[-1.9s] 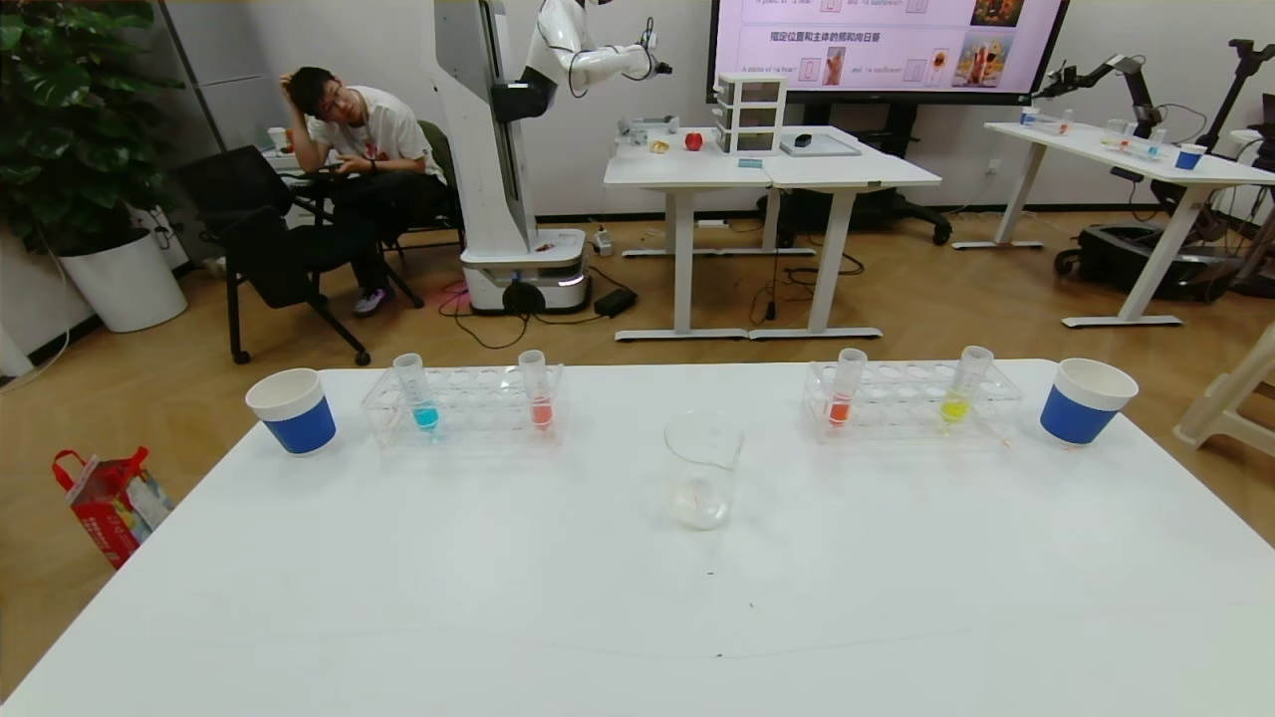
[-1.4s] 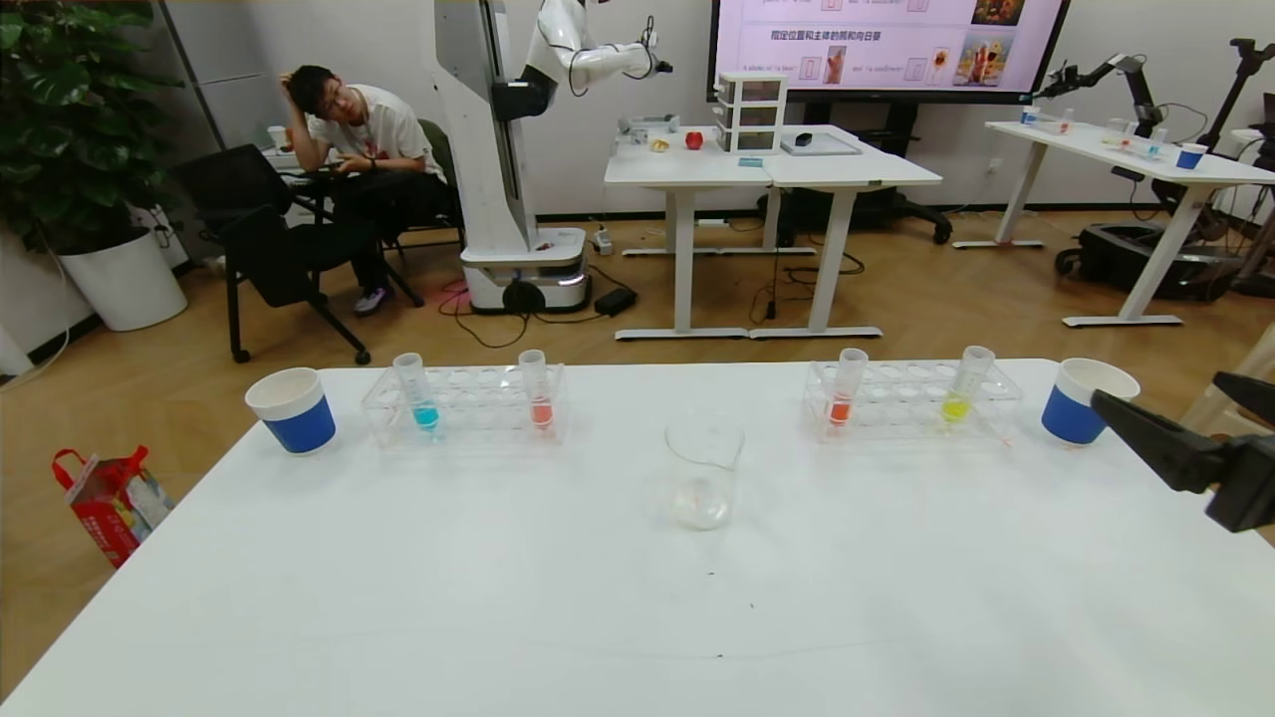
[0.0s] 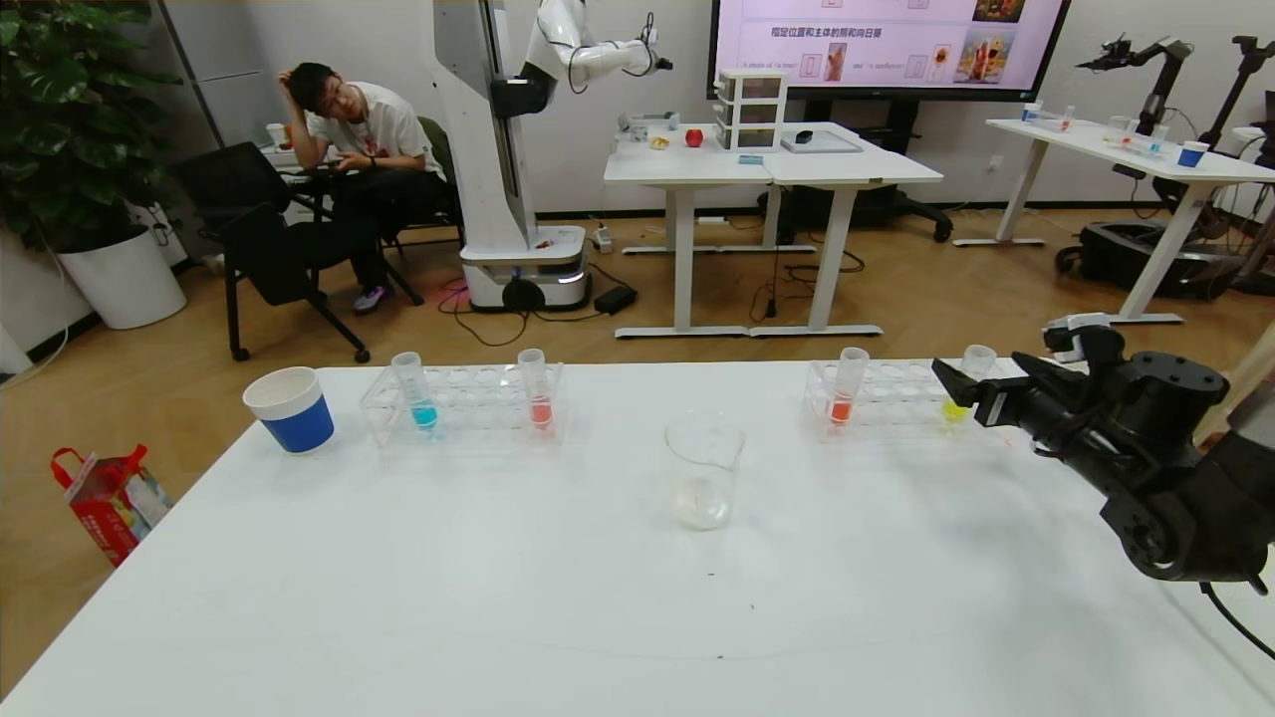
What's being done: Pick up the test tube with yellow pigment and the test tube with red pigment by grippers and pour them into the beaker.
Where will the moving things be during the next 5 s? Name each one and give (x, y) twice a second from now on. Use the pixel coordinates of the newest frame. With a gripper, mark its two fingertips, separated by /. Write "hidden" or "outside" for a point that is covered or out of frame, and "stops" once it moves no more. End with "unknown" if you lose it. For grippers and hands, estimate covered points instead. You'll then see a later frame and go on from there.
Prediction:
test tube with yellow pigment: (964, 390) (964, 390) (964, 390) (967, 386) (979, 348) (954, 301) (851, 273) (753, 298) (722, 331) (719, 350) (720, 352)
robot's right gripper: (944, 354)/(1017, 351) (939, 358)/(1009, 355) (947, 351)/(981, 349) (959, 346)/(977, 344) (974, 309)/(993, 308) (968, 261)/(987, 258) (835, 221)/(855, 211) (704, 273)/(720, 253) (690, 330)/(699, 306) (689, 348)/(696, 323) (690, 362)/(695, 338)

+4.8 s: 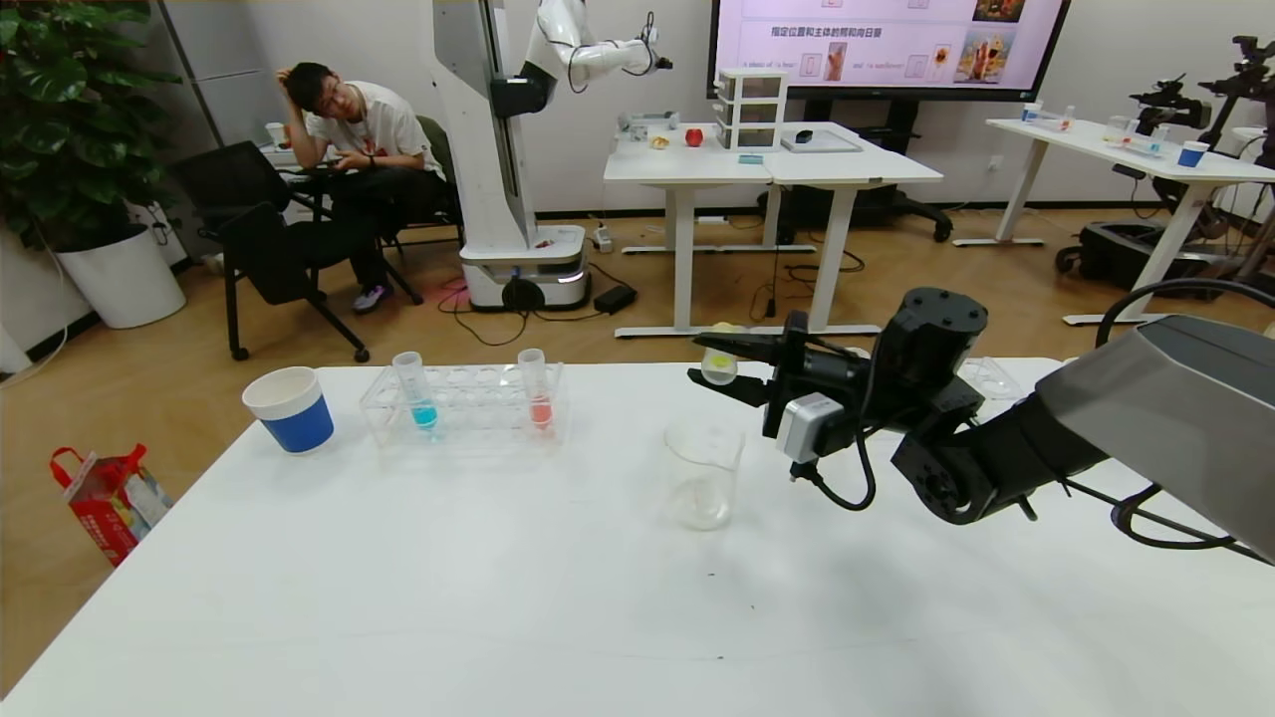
test tube with yellow pigment: (719, 354) (721, 349) (721, 351) (721, 353) (719, 356) (720, 358) (751, 300) (823, 259) (887, 277) (985, 295) (1095, 316)
robot's right gripper: (690, 359)/(695, 335) (689, 355)/(694, 332) (692, 360)/(696, 339) (692, 366)/(694, 347) (691, 375)/(691, 359) (687, 379)/(688, 359) (731, 263)/(744, 237) (808, 221)/(828, 211) (870, 239)/(891, 237) (1016, 237)/(1040, 237) (1130, 268)/(1156, 270)

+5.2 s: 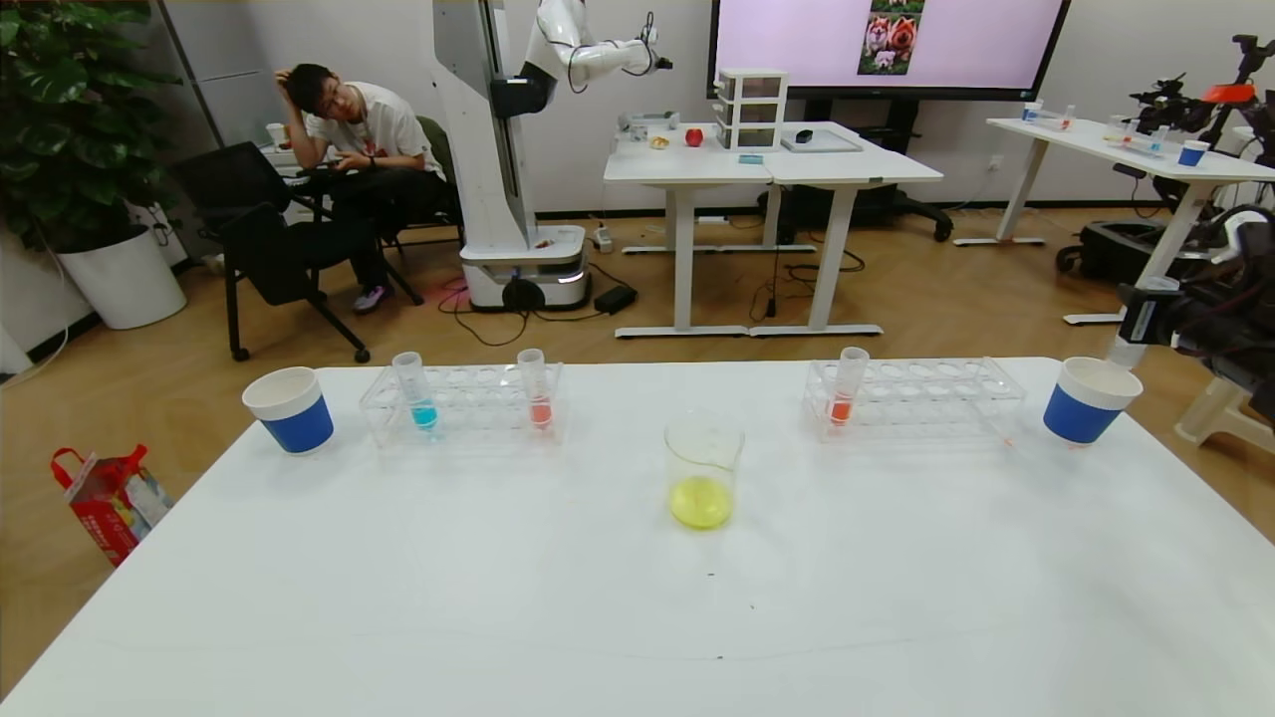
test tube with yellow pigment: (1140, 325) (1111, 356) (1096, 385) (1094, 395) stops
robot's right gripper: (1128, 282)/(1154, 284) (1097, 319)/(1120, 321) (1071, 325)/(1135, 331) (1010, 287)/(1094, 289) (917, 224)/(1005, 220) (1127, 59)/(1256, 65) outside outside outside outside outside

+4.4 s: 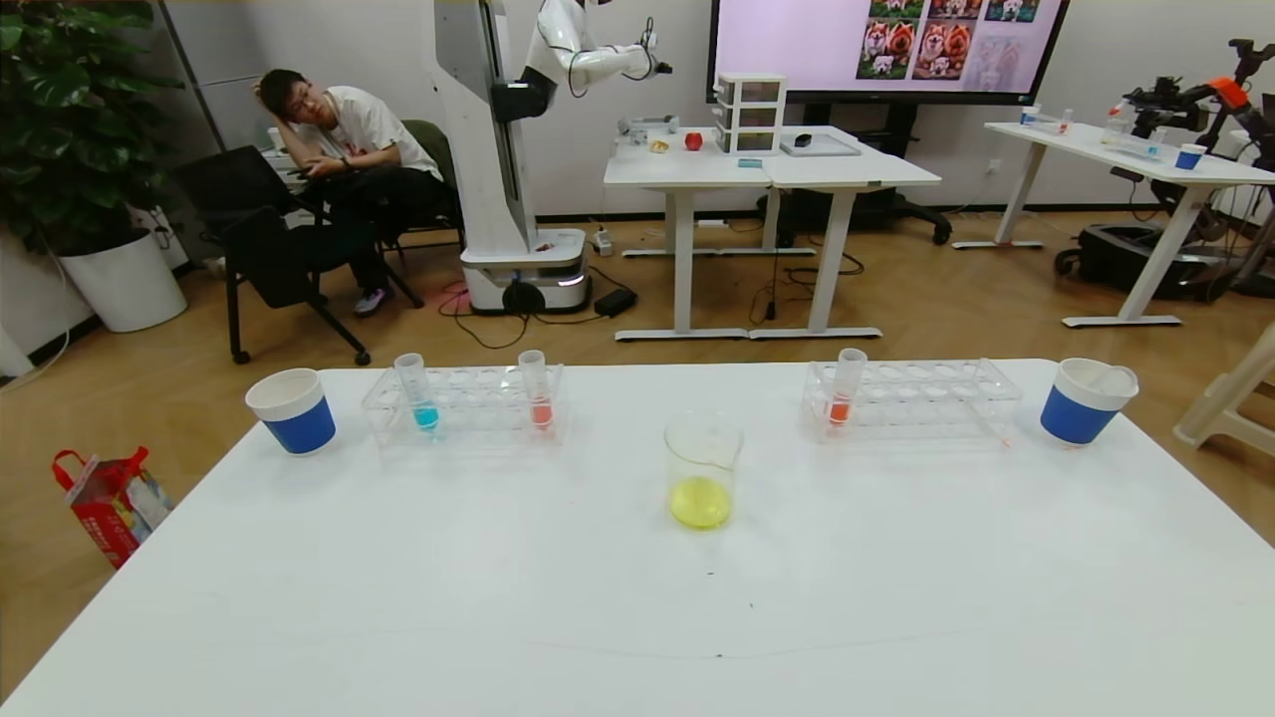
test tube with red pigment: (538, 394) (538, 394) (538, 394) (538, 394) (538, 394) (538, 394) (538, 394) (538, 394) (538, 382) (537, 342) (532, 269)
robot's left gripper: outside outside outside/(49, 598) (183, 338)/(314, 340) (416, 359)/(518, 361) (486, 394)/(574, 397) (507, 370)/(587, 370) (510, 361)/(576, 360) (534, 354)/(556, 353) (533, 301)/(556, 302) (525, 222)/(550, 222)

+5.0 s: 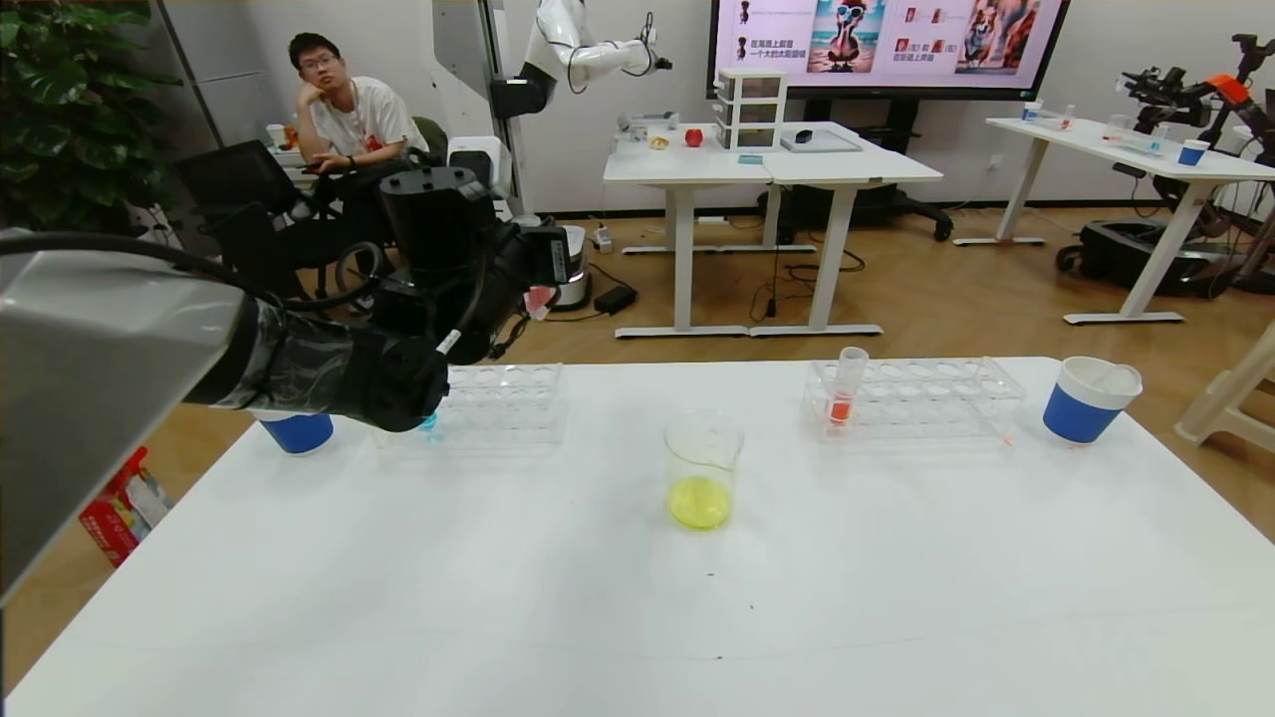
test tube with red pigment: (532, 269) (552, 266) (592, 295) (632, 325) (657, 329) (681, 337) (695, 354) (694, 348) (692, 341) (691, 334) (687, 323)
robot's left gripper: (525, 222)/(550, 222) (543, 213)/(568, 214) (635, 262)/(653, 270) (661, 280)/(675, 295) (691, 293)/(702, 318) (722, 317)/(727, 343) (734, 339)/(735, 365) (728, 357)/(726, 380) (727, 353)/(724, 374) (740, 350)/(735, 369) (744, 351)/(738, 370)

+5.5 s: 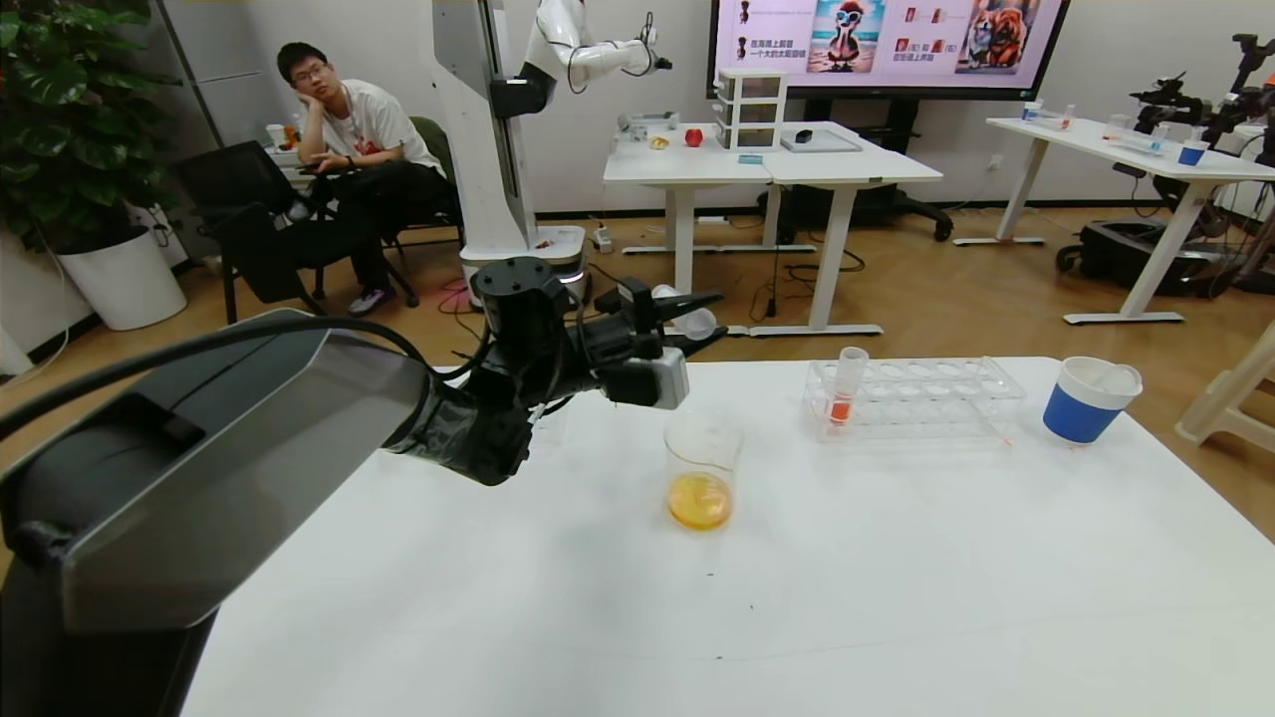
test tube with red pigment: (683, 313) (636, 315) (612, 312) (488, 293) (303, 292) (263, 319) (277, 350) (288, 379) (291, 402) stops
robot's left gripper: (729, 302)/(732, 328) (634, 244)/(657, 254) (613, 272)/(637, 271) (501, 254)/(525, 252) (281, 240)/(306, 236) (239, 274)/(265, 269) (266, 315)/(290, 310) (279, 343)/(310, 337) (244, 326)/(328, 309) (326, 263)/(412, 251) (288, 173)/(395, 164)

